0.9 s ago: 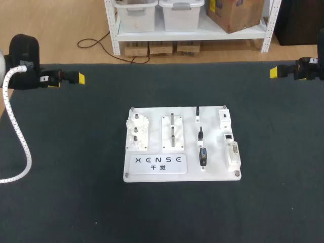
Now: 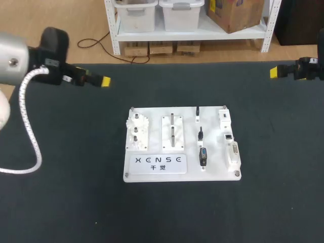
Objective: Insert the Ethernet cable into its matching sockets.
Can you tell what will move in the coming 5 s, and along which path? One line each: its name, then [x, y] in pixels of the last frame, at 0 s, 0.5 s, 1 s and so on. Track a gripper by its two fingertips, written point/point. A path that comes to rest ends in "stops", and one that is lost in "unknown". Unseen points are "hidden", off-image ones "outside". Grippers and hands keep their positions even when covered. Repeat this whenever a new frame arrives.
robot's left gripper: [85, 74]/[106, 82] [129, 84]/[140, 103] [146, 102]/[149, 126] [148, 110]/[150, 134] stops
robot's right gripper: [273, 75]/[295, 77] [273, 75]/[295, 77] [273, 75]/[295, 77] [273, 75]/[295, 77] [269, 78]/[291, 79] [219, 90]/[245, 90] [194, 119]/[224, 117] [189, 134]/[220, 129] [193, 134]/[212, 131] [199, 134]/[204, 133] [198, 132]/[202, 131]

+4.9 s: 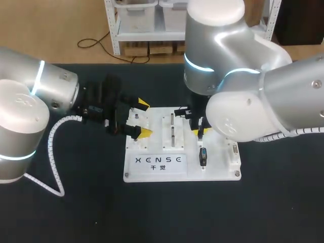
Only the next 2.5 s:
black Ethernet plug: [200, 133] [209, 126] [218, 127] [227, 128] [230, 128] [229, 129]
robot's right gripper: [198, 133]/[203, 132] [207, 126]/[211, 126] [223, 126]/[227, 126] [227, 128]/[232, 127] stops

